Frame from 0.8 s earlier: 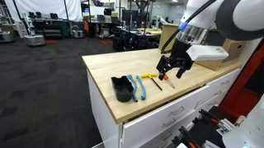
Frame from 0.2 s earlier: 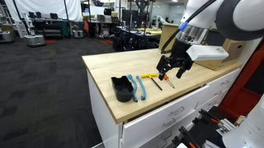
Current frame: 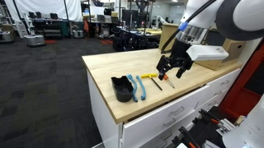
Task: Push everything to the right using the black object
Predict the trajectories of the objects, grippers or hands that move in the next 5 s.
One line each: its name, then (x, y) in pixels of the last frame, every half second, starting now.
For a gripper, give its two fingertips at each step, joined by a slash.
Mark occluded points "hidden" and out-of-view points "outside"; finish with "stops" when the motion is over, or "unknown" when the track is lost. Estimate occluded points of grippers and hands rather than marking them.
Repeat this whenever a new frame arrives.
black plastic container: (123, 88) (123, 88) (123, 88) (123, 88) (123, 88) (123, 88) (123, 88) (125, 88) (126, 88) stops
robot gripper: (160, 79)/(178, 78) (150, 77)/(167, 73) (137, 76)/(154, 74) (126, 76)/(142, 75) (123, 79)/(138, 78) (125, 80)/(138, 79) (128, 81)/(133, 81) (130, 81)/(131, 81) (130, 81)/(132, 81) (132, 80)/(134, 80) (133, 80)/(134, 80)

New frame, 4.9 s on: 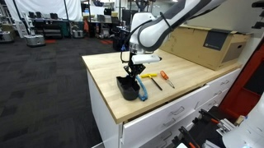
black plastic container: (128, 88) (128, 88) (129, 87) (130, 84) (132, 81) (136, 79) (146, 78) (157, 77) (162, 77) stops
blue rope piece: (138, 88) (138, 88) (138, 88) (139, 88) (140, 88) (143, 87) (156, 85) (169, 83) (175, 82) stops
blue rope piece: (143, 87) (143, 87) (143, 87) (144, 87) (145, 87) (148, 87) (160, 84) (172, 81) (177, 80) stops
yellow T-handle hex key: (153, 80) (153, 80) (153, 80) (153, 80) (153, 80) (154, 79) (161, 78) (168, 76) (171, 75) stops
orange screwdriver: (167, 79) (167, 79) (167, 79) (167, 79) (167, 79) (167, 78) (171, 77) (174, 75) stops
robot gripper: (133, 80)/(134, 80) (133, 80)/(134, 80) (133, 79)/(135, 79) (135, 77)/(137, 77) (137, 75)/(139, 75) (140, 73)/(142, 73) (148, 72)/(150, 71) (156, 71)/(158, 70) (158, 70)/(162, 69) (156, 71)/(162, 68) (154, 71)/(162, 67)

